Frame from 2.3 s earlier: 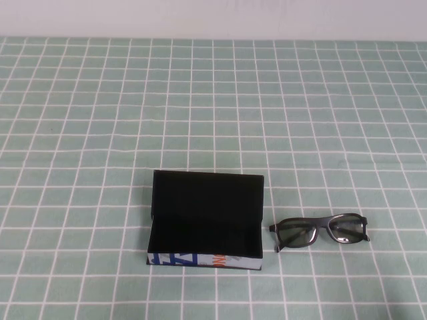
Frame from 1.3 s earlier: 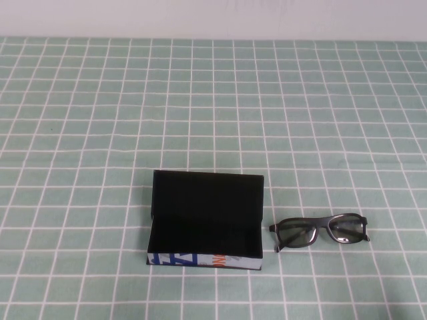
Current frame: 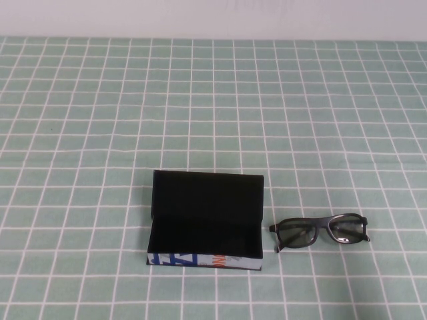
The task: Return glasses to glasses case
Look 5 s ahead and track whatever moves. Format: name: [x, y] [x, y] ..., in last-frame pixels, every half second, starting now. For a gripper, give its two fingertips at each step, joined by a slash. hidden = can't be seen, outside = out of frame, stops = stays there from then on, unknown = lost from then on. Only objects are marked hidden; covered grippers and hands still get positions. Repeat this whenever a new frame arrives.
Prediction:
black-framed glasses: [320, 231] [320, 231] [320, 231] [320, 231] [320, 231] [320, 231] [320, 231] [321, 231] [322, 228] [299, 225] [260, 220]
robot's left gripper: outside outside outside [6, 170]/[6, 170] [81, 209]/[81, 209] [92, 212]/[92, 212] [93, 214]/[93, 214] [95, 224]/[95, 224] [95, 224]/[95, 224] [96, 233]/[96, 233] [93, 230]/[93, 230]
robot's right gripper: outside outside outside outside [384, 185]/[384, 185] [323, 223]/[325, 212] [312, 228]/[315, 205] [311, 235]/[313, 220] [314, 230]/[314, 229] [306, 200]/[306, 199] [287, 172]/[287, 171]

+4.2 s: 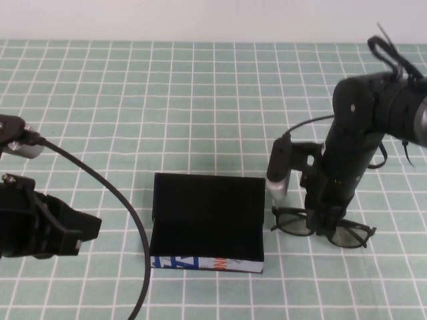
black-framed glasses: [323, 227] [283, 223] [244, 219] [212, 217] [208, 223] [206, 228] [204, 236] [203, 240] [203, 238] [204, 240] [206, 244]
robot's left gripper: [95, 226]/[95, 226] [96, 235]/[96, 235] [93, 226]/[93, 226] [93, 226]/[93, 226] [93, 227]/[93, 227] [93, 227]/[93, 227] [93, 227]/[93, 227] [93, 227]/[93, 227] [90, 199]/[90, 199] [83, 177]/[83, 177] [83, 177]/[83, 177]
robot's right gripper: [312, 224]/[312, 223] [306, 179]/[307, 178] [253, 202]/[253, 201] [200, 209]/[201, 208] [199, 216]/[199, 216] [199, 223]/[199, 222] [198, 226]/[198, 221] [197, 221]/[197, 213] [150, 221]/[150, 220] [141, 224]/[141, 224] [153, 224]/[153, 224]

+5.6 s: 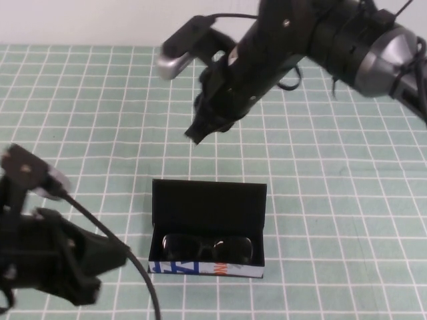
black glasses case: [207, 228] [207, 228] [208, 225] [209, 222] [208, 223] [205, 235] stops
robot's left gripper: [123, 248]/[123, 248] [186, 268]/[186, 268] [181, 264]/[181, 264] [176, 260]/[176, 260] [175, 259]/[175, 259] [175, 259]/[175, 259] [175, 259]/[175, 259] [181, 264]/[181, 264] [211, 154]/[211, 154] [215, 289]/[215, 289] [96, 198]/[96, 198]
robot's right gripper: [198, 123]/[198, 123] [209, 127]/[209, 127] [222, 150]/[222, 150] [218, 169]/[218, 169] [204, 177]/[204, 177] [201, 213]/[201, 213] [208, 222]/[208, 222] [210, 210]/[211, 210] [263, 46]/[263, 46] outside outside

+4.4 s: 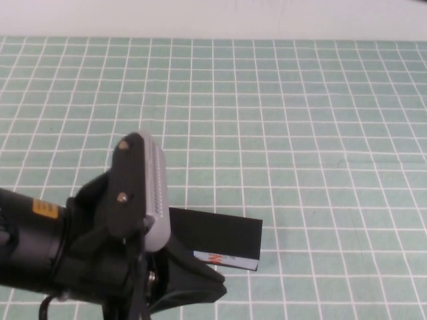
robot's left gripper: [220, 289]/[220, 289] [130, 224]/[130, 224] outside outside outside outside outside outside outside stops

